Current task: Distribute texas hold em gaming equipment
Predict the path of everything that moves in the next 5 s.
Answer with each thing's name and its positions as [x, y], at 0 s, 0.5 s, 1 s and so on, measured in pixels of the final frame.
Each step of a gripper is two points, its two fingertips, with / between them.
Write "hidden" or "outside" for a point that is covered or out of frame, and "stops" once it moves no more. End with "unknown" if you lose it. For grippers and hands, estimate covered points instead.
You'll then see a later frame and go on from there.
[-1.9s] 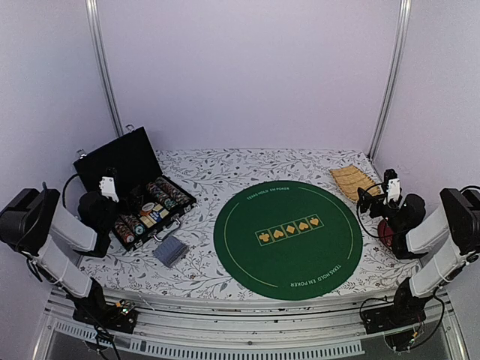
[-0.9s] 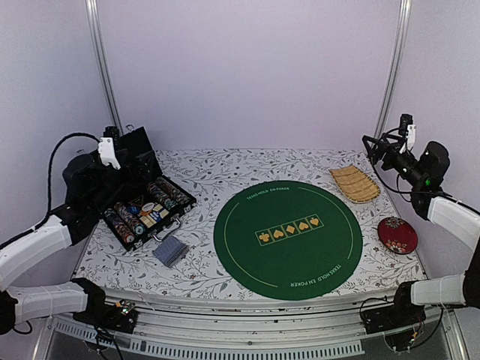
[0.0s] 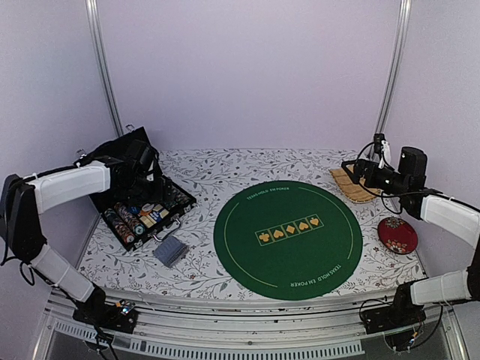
left gripper: [167, 187]/[164, 204] [151, 197]/[143, 207] [150, 199]/[142, 206] [151, 202]/[142, 207] [155, 205]/[146, 209] [157, 205]/[147, 209] [159, 205]/[149, 209] [157, 204]/[146, 207] [154, 203]/[143, 205] [152, 202]/[141, 204] [150, 202]/[139, 204]
right gripper: [342, 164]/[354, 181] [336, 166]/[349, 181] [330, 169]/[344, 183] [326, 169]/[340, 183] [324, 168]/[339, 182] [321, 172]/[336, 185] stops

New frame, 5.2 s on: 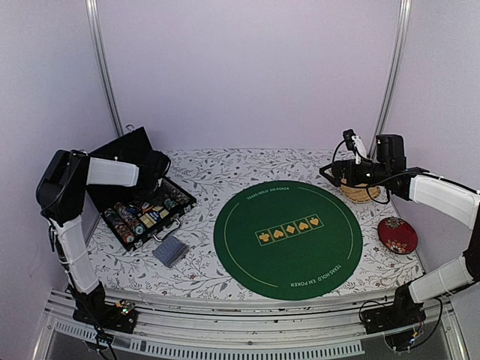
left gripper: [149, 202]/[139, 203] [149, 204]/[141, 209] [176, 177]/[172, 181] [192, 153]/[191, 158] [157, 174]/[154, 184] [152, 201]/[145, 207] [153, 203]/[145, 209] [153, 206]/[145, 211] [154, 206]/[146, 211] [151, 205]/[146, 209] [167, 207]/[163, 211]
right gripper: [319, 170]/[336, 185] [320, 169]/[337, 184] [318, 153]/[337, 168] [311, 141]/[334, 156] [302, 152]/[326, 167] [303, 161]/[326, 176] [303, 162]/[326, 177] [303, 163]/[326, 178] [303, 163]/[326, 178] [303, 163]/[326, 178] [300, 166]/[322, 180]

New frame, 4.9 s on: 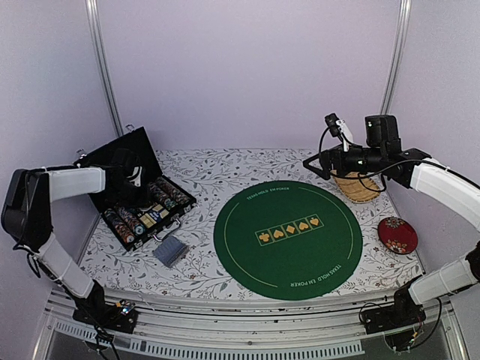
white dealer button: [145, 206] hidden [251, 224] [253, 218] [253, 213] [277, 195] [280, 185] [270, 198] stops
left gripper: [149, 204]/[145, 207] [220, 217]/[217, 221] [253, 224]/[251, 230] [256, 220]/[254, 224] [257, 215]/[255, 221] [236, 207]/[230, 218] [207, 199]/[203, 210] [200, 203]/[196, 213] [193, 202]/[190, 214] [174, 199]/[169, 209] [153, 197]/[146, 204]
right gripper: [303, 164]/[326, 178] [290, 175]/[309, 185] [268, 204]/[284, 214] [255, 212]/[269, 219] [253, 214]/[259, 218] [279, 194]/[282, 198] [283, 182]/[285, 186] [272, 194]/[277, 199] [275, 190]/[281, 197] [278, 182]/[286, 189] [281, 181]/[290, 185]

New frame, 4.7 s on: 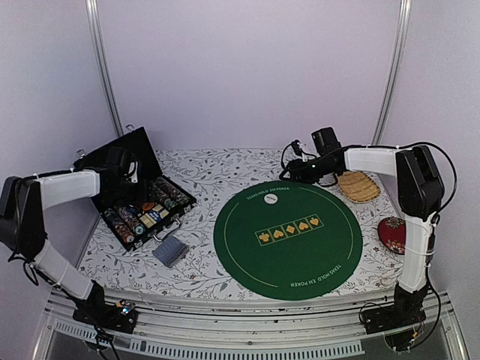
left gripper: [152, 195]/[145, 202] [154, 199]/[146, 205] [156, 201]/[146, 206] [154, 202]/[145, 207] [152, 202]/[143, 208] [149, 205]/[140, 210] [143, 204]/[135, 211] [140, 204]/[133, 211] stops
right gripper: [280, 176]/[289, 181] [282, 185]/[290, 189] [283, 190]/[291, 193] [284, 192]/[292, 195] [284, 194]/[292, 197] [285, 196]/[292, 199] [286, 198]/[293, 201] [288, 199]/[294, 202] stops

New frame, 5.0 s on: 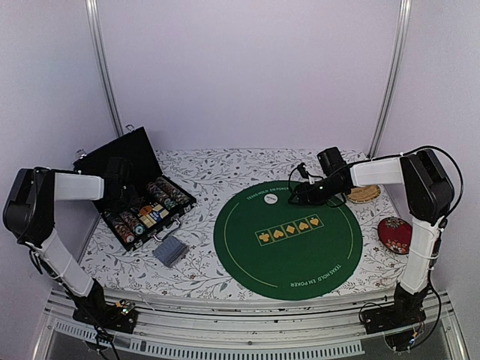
blue small blind button: hidden hidden hidden hidden hidden hidden hidden hidden [145, 191] [199, 168] [240, 177]
left gripper: [139, 204]/[130, 211] [142, 205]/[133, 212] [145, 204]/[136, 211] [147, 202]/[137, 209] [149, 201]/[138, 208] [149, 203]/[139, 209] [147, 204]/[140, 209] [142, 202]/[136, 207] [149, 183]/[144, 189] [199, 158]/[196, 164] [239, 166]/[236, 171]
right gripper: [288, 201]/[295, 204] [288, 201]/[295, 204] [288, 201]/[295, 204] [288, 201]/[295, 204] [288, 201]/[295, 204] [288, 202]/[295, 205] [289, 203]/[295, 206] [289, 203]/[295, 206] [289, 195]/[295, 199] [274, 164]/[278, 174] [258, 155]/[264, 167]

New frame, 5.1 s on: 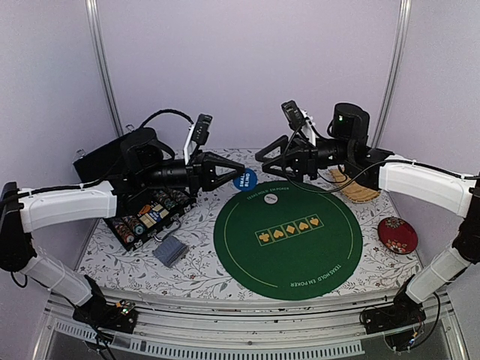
blue small blind button: [245, 179] [246, 175] [248, 175] [251, 177] [263, 172] [285, 167] [299, 171] [327, 203] [340, 237] [342, 249] [342, 251]
left gripper: [245, 167]/[241, 173] [246, 162]/[244, 167] [248, 163]/[246, 169] [245, 163]/[247, 173] [235, 162]/[245, 174] [228, 163]/[243, 174] [227, 164]/[243, 175] [225, 169]/[242, 179] [224, 177]/[241, 185] [218, 176]/[233, 184] [199, 173]/[211, 182]
right gripper: [256, 155]/[263, 167] [253, 165]/[257, 176] [253, 174]/[252, 180] [255, 176]/[253, 181] [267, 172]/[264, 177] [288, 167]/[285, 172] [302, 170]/[299, 175] [331, 201]/[328, 205] [343, 234]/[340, 238] [346, 234]/[343, 239] [347, 195]/[346, 202]

